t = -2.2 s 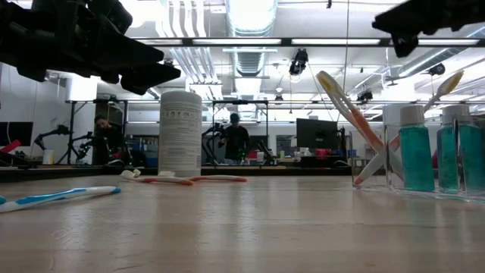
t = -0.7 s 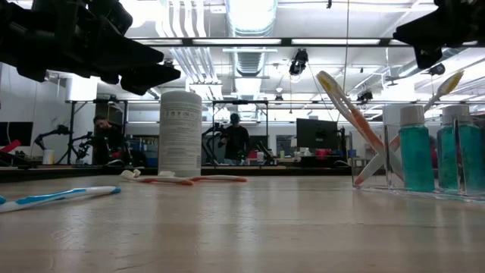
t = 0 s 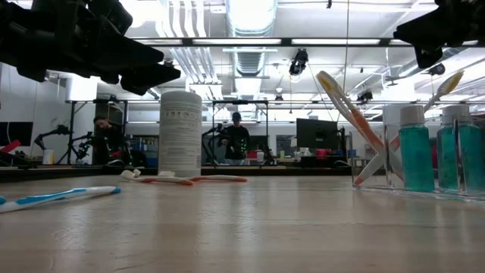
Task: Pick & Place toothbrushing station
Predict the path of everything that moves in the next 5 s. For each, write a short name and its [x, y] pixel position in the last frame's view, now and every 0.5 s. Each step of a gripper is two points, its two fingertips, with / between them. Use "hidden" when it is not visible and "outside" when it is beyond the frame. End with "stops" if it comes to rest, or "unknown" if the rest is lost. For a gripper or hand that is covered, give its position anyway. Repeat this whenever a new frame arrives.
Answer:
robot's left gripper: [179, 73]/[163, 58] [179, 73]/[163, 57] [176, 71]/[156, 43] [197, 63]/[198, 51] [179, 80]/[196, 66] [128, 101]/[156, 90] [104, 99]/[134, 92] [116, 123]/[143, 117] [114, 145]/[139, 141] [127, 163]/[150, 157] [125, 162]/[147, 157]

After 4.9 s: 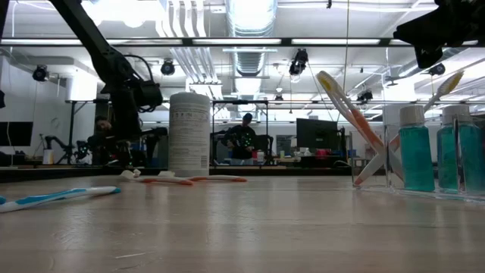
orange and white toothbrush: [136, 176] [136, 176] [136, 176] [137, 176] [137, 176] [139, 176] [138, 176] [137, 176] [139, 165] [151, 123] [177, 69]
robot's left gripper: [125, 163]/[148, 157] [130, 169]/[149, 164] [133, 170]/[150, 165] [132, 172]/[151, 168] [129, 174]/[150, 171] [122, 176]/[139, 175] [126, 176]/[136, 176] [134, 176]/[136, 176] [138, 166]/[140, 166] [144, 119]/[146, 119] [180, 70]/[181, 69]

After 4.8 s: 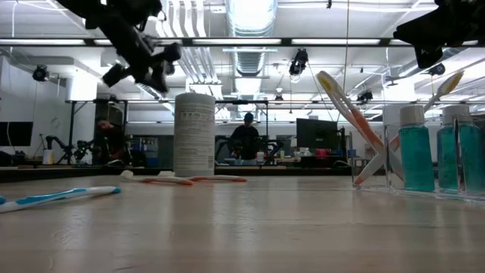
orange and white toothbrush: [165, 82] [194, 50] [220, 24] [233, 23] [246, 22] [254, 21] stops
robot's left gripper: [165, 86]/[167, 85] [198, 55]/[199, 55] [220, 41]/[220, 39] [248, 38]/[248, 36] [251, 44]/[252, 42] stops
robot's right gripper: [396, 32]/[393, 36] [396, 32]/[393, 36] [396, 32]/[393, 36] [396, 32]/[393, 36] [396, 31]/[393, 35] [391, 29]/[389, 33] [375, 22]/[371, 32] [356, 22]/[352, 33] outside/[312, 13] outside/[278, 8] outside

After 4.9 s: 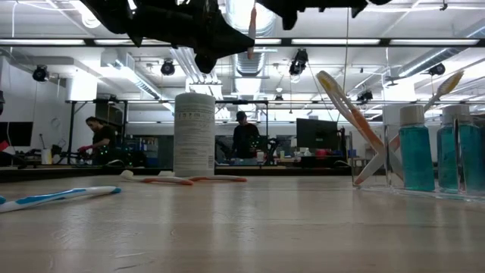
orange and white toothbrush: [253, 22] [252, 23] [252, 23] [252, 27] [252, 31] [252, 32] [252, 33] [252, 34] [258, 35] [272, 38] [310, 34]
robot's left gripper: [251, 46]/[252, 44] [251, 46]/[251, 44] [251, 48]/[251, 46] [250, 51]/[250, 49] [248, 57]/[248, 55] [248, 57]/[248, 55] [247, 59]/[248, 57] [246, 63]/[249, 55] [243, 45]/[246, 36] [213, 30]/[218, 23] [212, 37]/[217, 31]
robot's right gripper: outside outside outside outside outside outside outside outside [258, 0]/[258, 2] [268, 5]/[268, 6] outside

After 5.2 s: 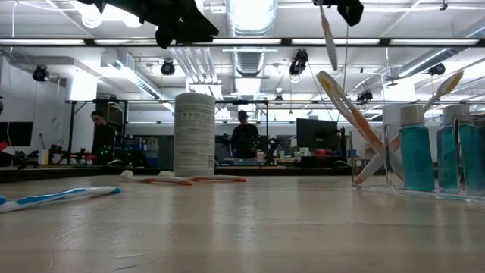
orange and white toothbrush: [327, 32] [340, 52] [364, 78] [378, 114] [392, 124] [391, 124] [392, 125] [394, 126] stops
clear plastic organizer: [421, 163] [421, 163] [421, 163] [421, 163] [435, 162] stops
orange and white toothbrush: [362, 130] [362, 130] [362, 130] [364, 129] [378, 131] stops
orange and white toothbrush: [365, 127] [365, 127] [366, 128] [371, 128] [385, 125] stops
teal mouthwash bottle: [416, 149] [416, 149] [416, 149] [416, 149] [445, 149] stops
teal mouthwash bottle: [458, 149] [458, 149] [458, 149] [458, 149] [480, 149] stops
robot's left gripper: [212, 37]/[217, 31] [211, 38]/[216, 32] [210, 39]/[215, 34] [210, 39]/[215, 34] [210, 39]/[215, 34] [210, 39]/[215, 34] [210, 39]/[215, 34] [210, 39]/[215, 34] [191, 73]/[197, 68] [126, 111]/[142, 107] [108, 133]/[127, 130]
robot's right gripper: [316, 1]/[316, 2] [331, 12]/[331, 14] [346, 39]/[346, 41] [356, 77]/[356, 78] [366, 80]/[364, 84] [363, 74]/[362, 79] [366, 55]/[361, 68] [353, 21]/[348, 33] outside/[331, 9] outside outside/[331, 0]

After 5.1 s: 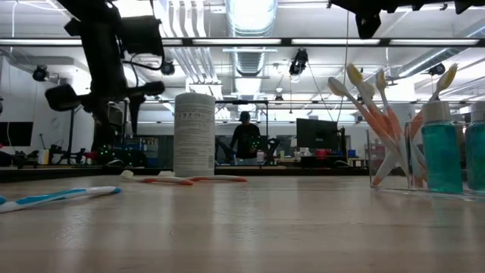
orange and white toothbrush: [156, 180] [156, 180] [156, 180] [159, 180] [162, 180] [163, 180] [150, 180] [124, 180] [121, 180] stops
robot's left gripper: [116, 139]/[134, 135] [112, 164]/[131, 161] [115, 171]/[132, 168] [128, 171]/[145, 167] [139, 177]/[156, 171] [141, 180]/[157, 177] [131, 181]/[139, 181] [130, 180]/[134, 180] [141, 170]/[149, 169] [110, 173]/[120, 173] [109, 174]/[118, 174]

